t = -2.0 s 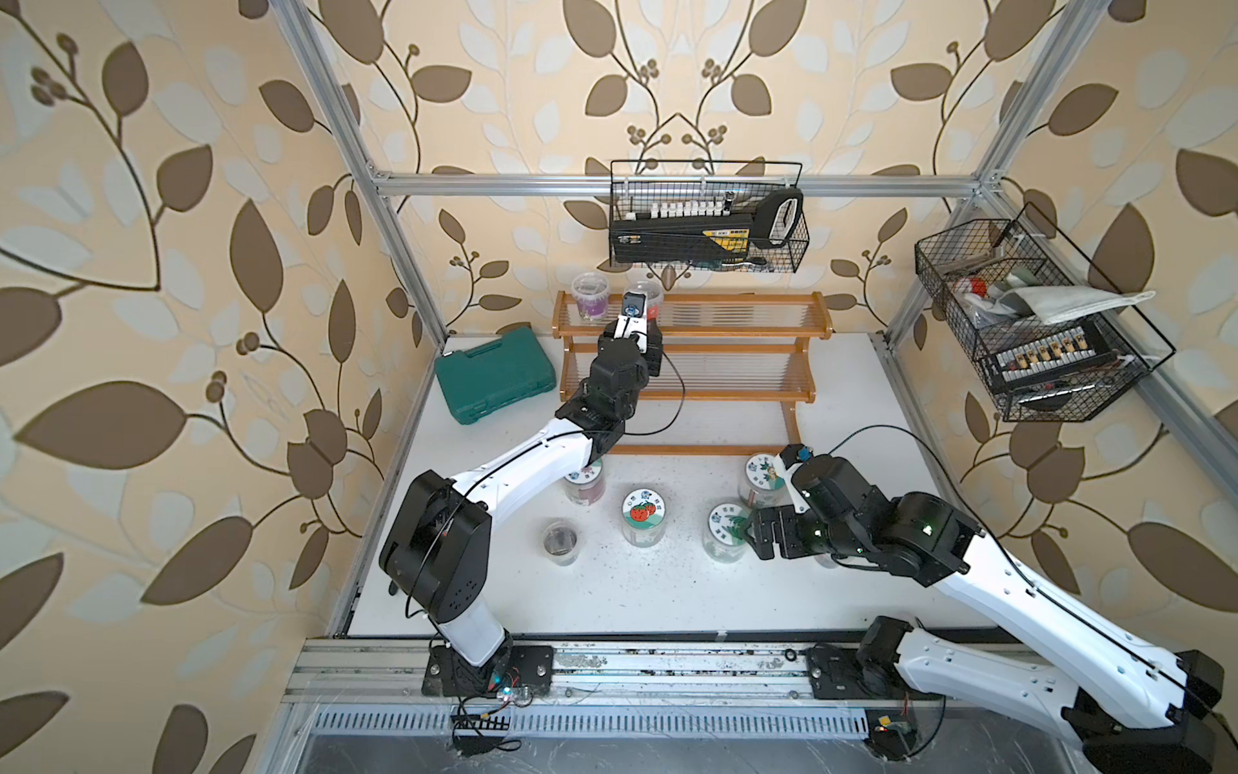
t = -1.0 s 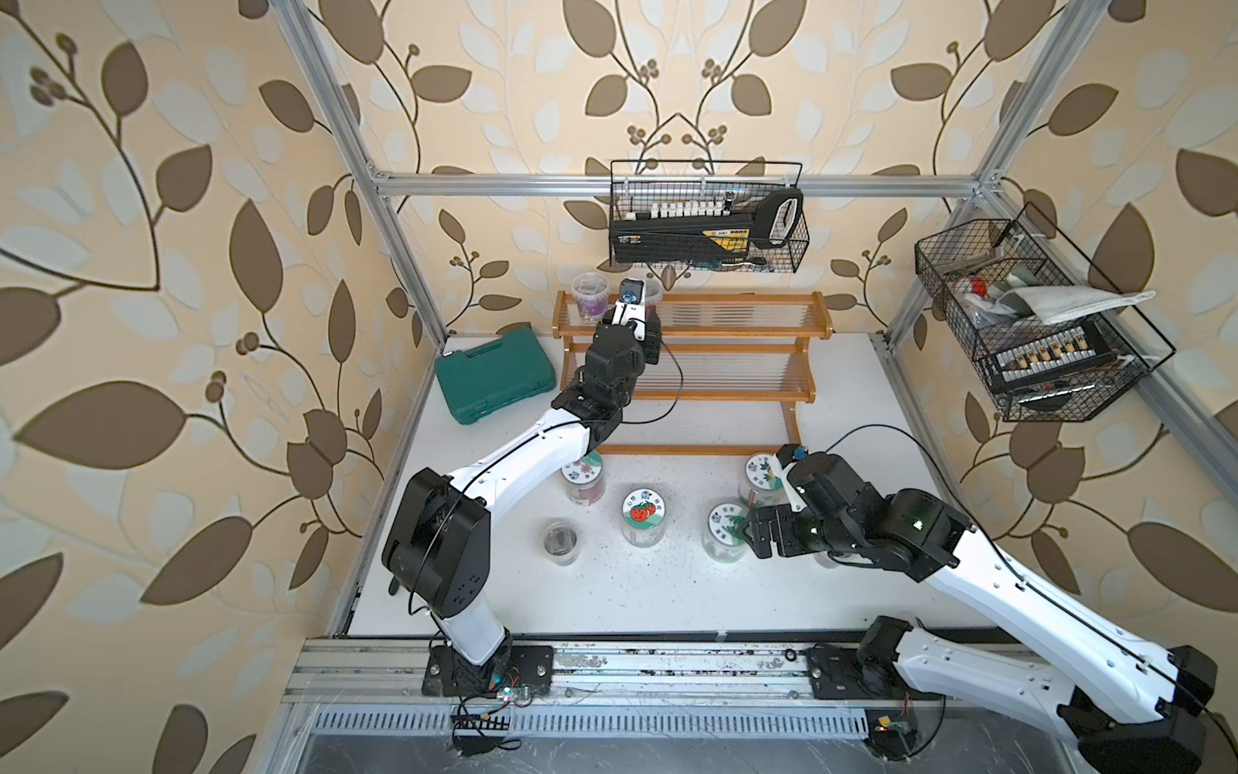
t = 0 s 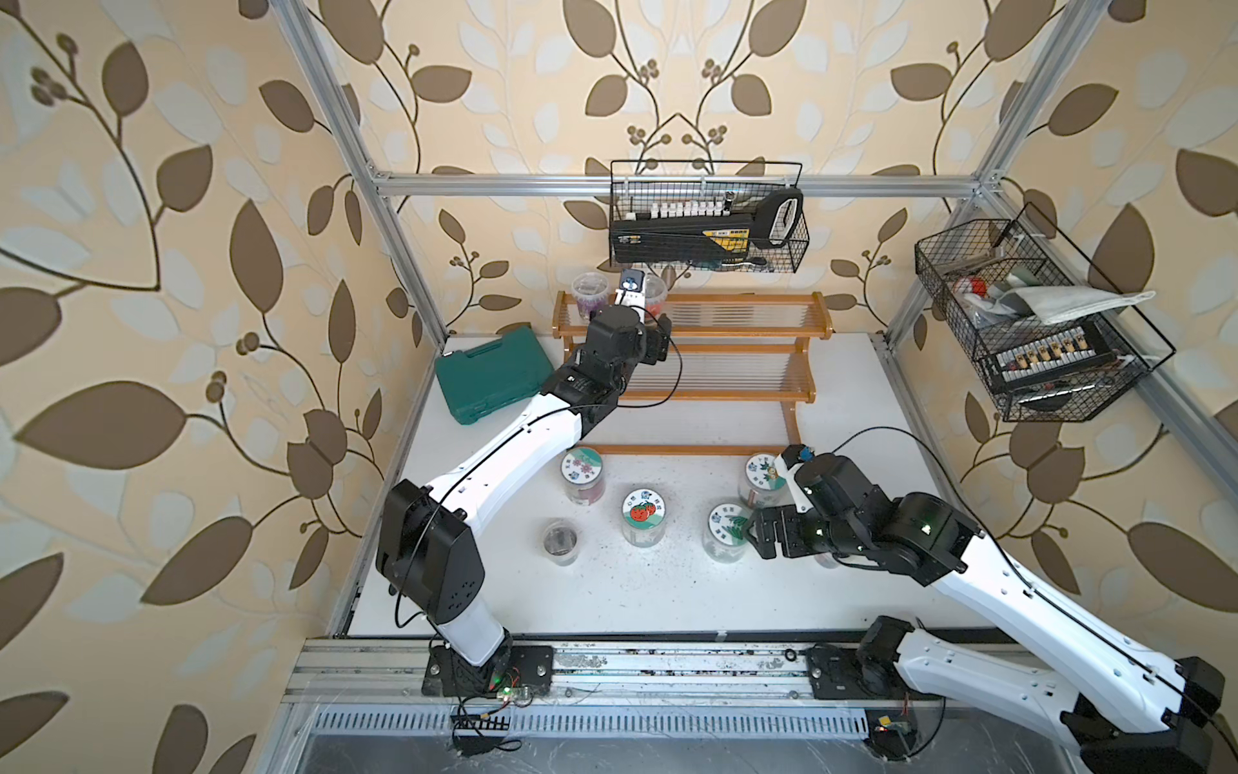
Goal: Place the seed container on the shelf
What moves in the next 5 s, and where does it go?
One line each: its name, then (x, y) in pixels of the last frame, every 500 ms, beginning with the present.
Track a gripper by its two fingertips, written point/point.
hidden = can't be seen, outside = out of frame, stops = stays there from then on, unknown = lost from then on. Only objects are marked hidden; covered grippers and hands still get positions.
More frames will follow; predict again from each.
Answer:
clear cup with black seeds: (561, 542) (561, 542) (561, 542) (561, 542) (561, 542) (561, 542) (561, 542) (557, 536) (568, 518) (590, 508) (623, 513)
robot's left gripper: (617, 308)/(663, 317) (561, 346)/(620, 348) (543, 452)/(599, 444) (533, 551)/(586, 533) (539, 559)/(591, 542) (534, 557)/(584, 538) (538, 552)/(580, 537) (539, 543)/(576, 532) (539, 506)/(581, 497) (571, 510)/(614, 507) (601, 515)/(645, 514)
robot's right gripper: (745, 531)/(795, 524) (747, 529)/(796, 522) (736, 527)/(780, 519) (712, 535)/(751, 527) (697, 538)/(732, 529) (688, 544)/(721, 532) (685, 548)/(718, 534) (681, 549)/(712, 531) (667, 547)/(692, 513) (627, 568)/(651, 511) (634, 563)/(661, 503)

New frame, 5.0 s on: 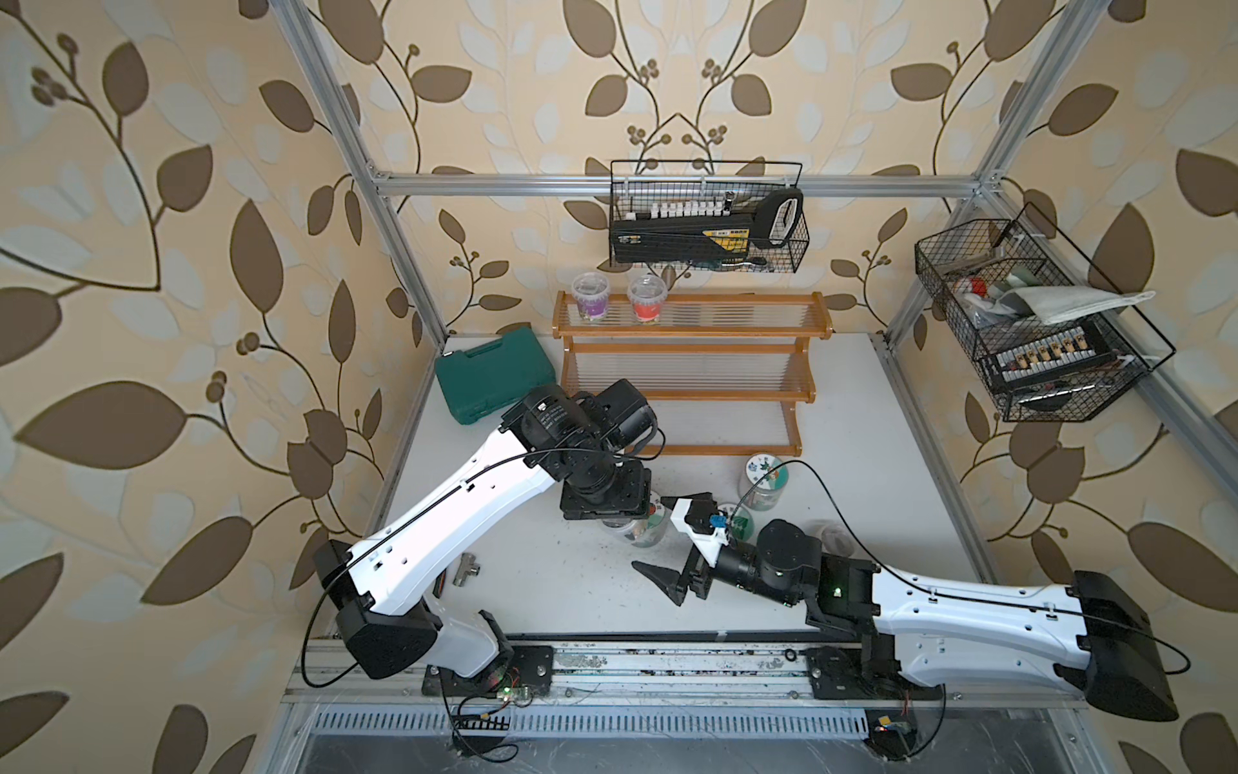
clear cup with black seeds: (623, 513) (642, 515) (644, 515) (644, 515) (644, 515) (644, 515) (657, 490) (696, 408) (725, 329) (714, 312) (706, 313)
robot's left gripper: (601, 515)/(645, 514) (623, 512)/(667, 510) (627, 513)/(671, 511) (626, 513)/(670, 511) (626, 512)/(669, 511) (607, 485)/(668, 481) (534, 473)/(593, 460) (531, 475)/(591, 462) (526, 475)/(586, 461) stops
robot's right gripper: (634, 563)/(661, 503) (636, 549)/(666, 493) (640, 536)/(664, 497) (639, 534)/(661, 499) (642, 529)/(659, 502) (645, 530)/(660, 504) (653, 516)/(669, 492) (688, 428)/(706, 411) (717, 343)/(736, 332) (708, 322)/(726, 313) (699, 324)/(718, 315)

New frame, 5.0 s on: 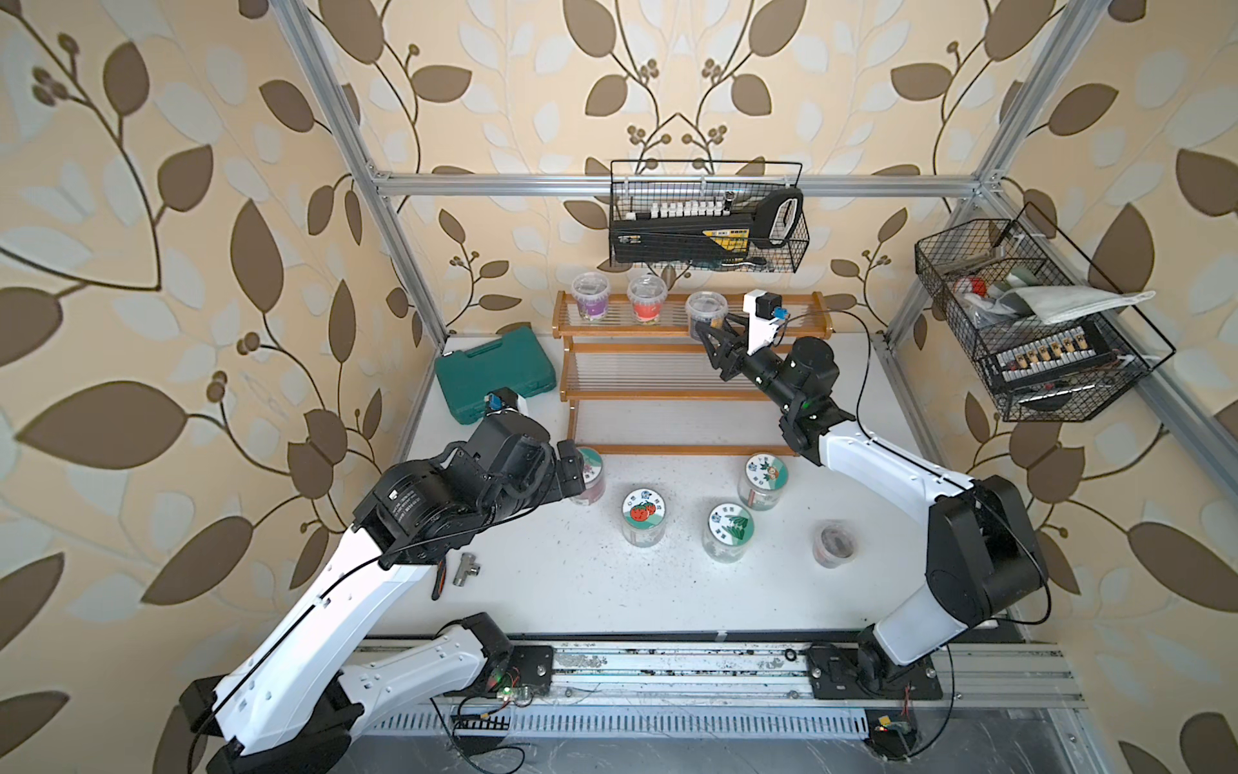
robot's left gripper: (521, 475)/(581, 461) (520, 473)/(579, 458) (518, 472)/(578, 457) (517, 473)/(576, 458) (516, 476)/(575, 462) (518, 480)/(576, 465) (517, 480)/(576, 465) (517, 480)/(575, 465) (518, 475)/(576, 462) (582, 472)/(633, 466) (696, 484)/(750, 499)
robot's right gripper: (699, 324)/(718, 315) (699, 317)/(718, 309) (691, 315)/(724, 302) (699, 322)/(725, 312) (700, 321)/(720, 313) (697, 316)/(716, 309) (701, 310)/(722, 304) (701, 313)/(733, 304) (737, 331)/(782, 322) (770, 392)/(817, 392) (818, 428)/(871, 438)

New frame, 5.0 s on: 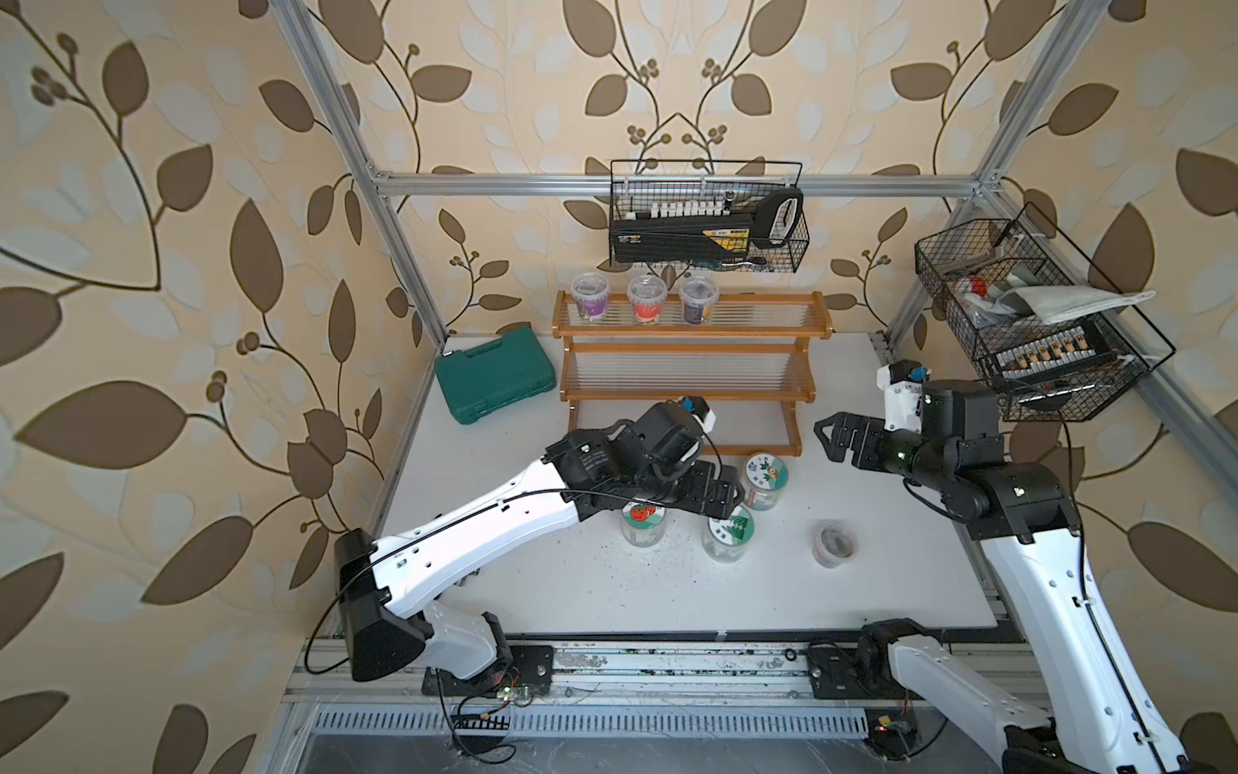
robot's left gripper: (689, 484)/(743, 497) (755, 511)/(805, 540) (787, 518)/(830, 557) (805, 521)/(843, 564) (816, 519)/(852, 563) (814, 520)/(849, 562) (817, 525)/(842, 557) (793, 492)/(827, 519) (700, 452)/(742, 463) (662, 458)/(706, 465) (658, 459)/(703, 464)
robot's right gripper: (817, 427)/(870, 436) (843, 441)/(902, 456) (857, 445)/(919, 463) (861, 444)/(923, 464) (862, 444)/(923, 464) (863, 444)/(923, 463) (861, 442)/(920, 461) (853, 436)/(909, 449) (819, 439)/(856, 437) (749, 473)/(773, 443) (689, 501)/(716, 455)

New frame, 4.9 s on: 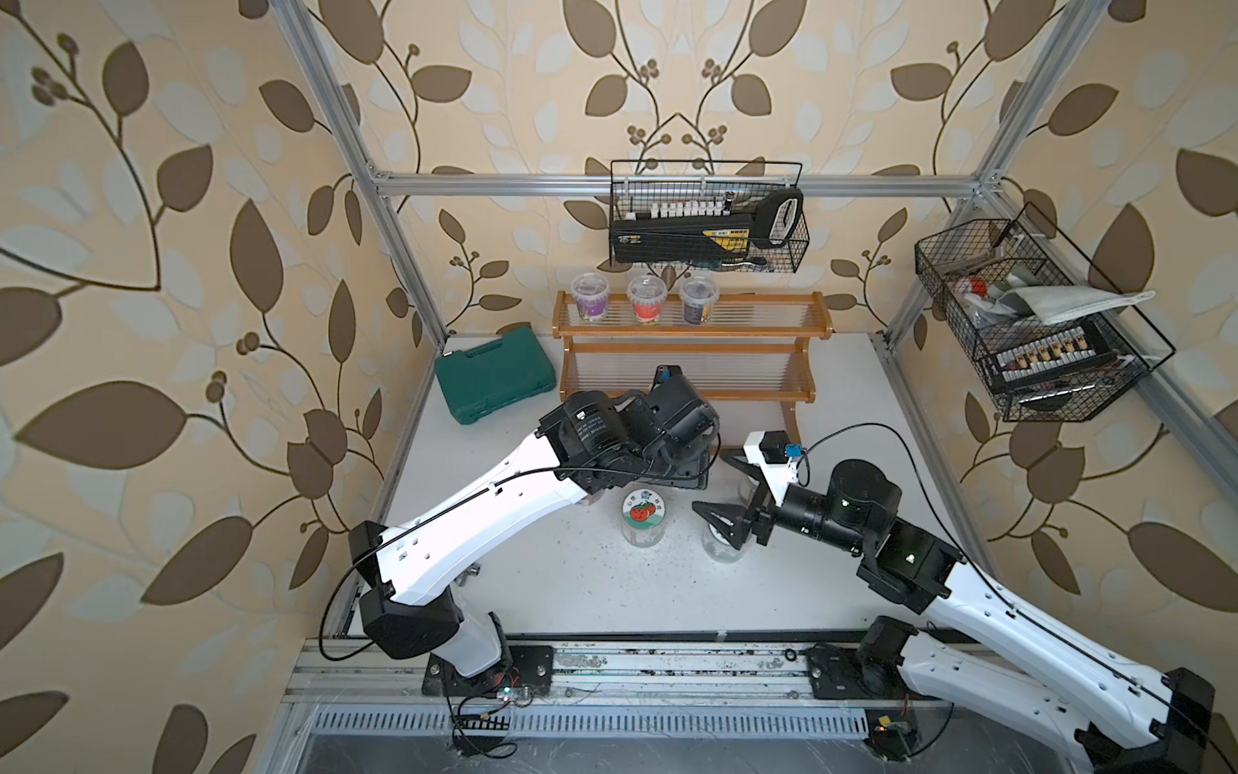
clear cup with dark reddish seeds: hidden hidden hidden hidden hidden (702, 437) (736, 373) (770, 308) (767, 303) stops
robot's left gripper: (659, 459)/(703, 464) (664, 464)/(708, 468) (670, 465)/(714, 469) (669, 464)/(713, 469) (637, 444)/(698, 450) (577, 443)/(640, 445) (563, 444)/(626, 445) (556, 444)/(620, 445) (552, 443)/(616, 443) stops
robot's right gripper: (694, 503)/(720, 456) (679, 492)/(708, 444) (681, 485)/(703, 447) (683, 480)/(699, 452) (682, 484)/(696, 458) (695, 450)/(714, 426) (747, 347)/(773, 336) (760, 309)/(788, 304) (755, 310)/(782, 306) stops

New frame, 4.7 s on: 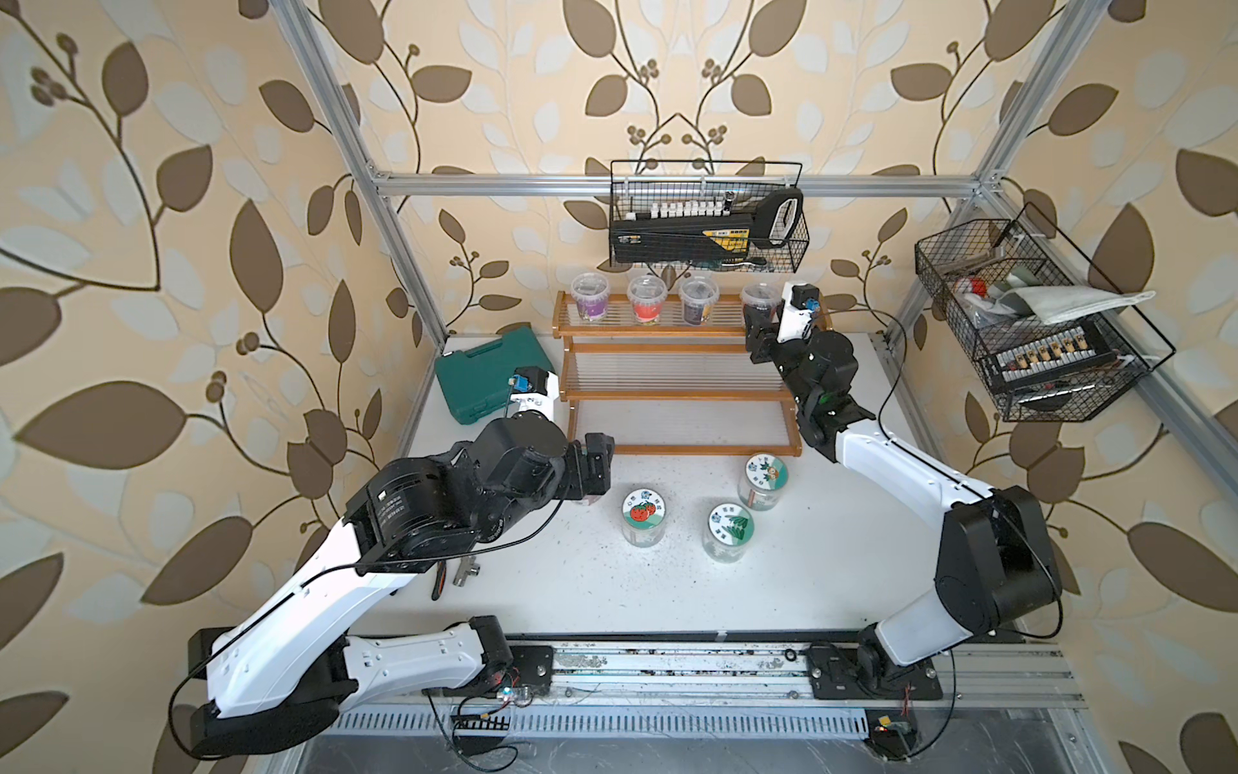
robot's left gripper: (547, 444)/(611, 444) (543, 444)/(607, 443) (541, 445)/(605, 444) (538, 445)/(602, 444) (538, 447)/(602, 446) (537, 448)/(601, 448) (539, 449)/(602, 449) (533, 459)/(596, 459) (537, 475)/(598, 473) (517, 478)/(577, 473) (510, 478)/(570, 472)
robot's right gripper: (748, 306)/(777, 303) (742, 309)/(779, 305) (748, 316)/(787, 311) (761, 316)/(794, 312) (760, 316)/(792, 313) (763, 316)/(798, 313) (777, 315)/(830, 311) (767, 376)/(811, 374) (665, 464)/(710, 447) (598, 491)/(643, 467) (571, 488)/(616, 464)

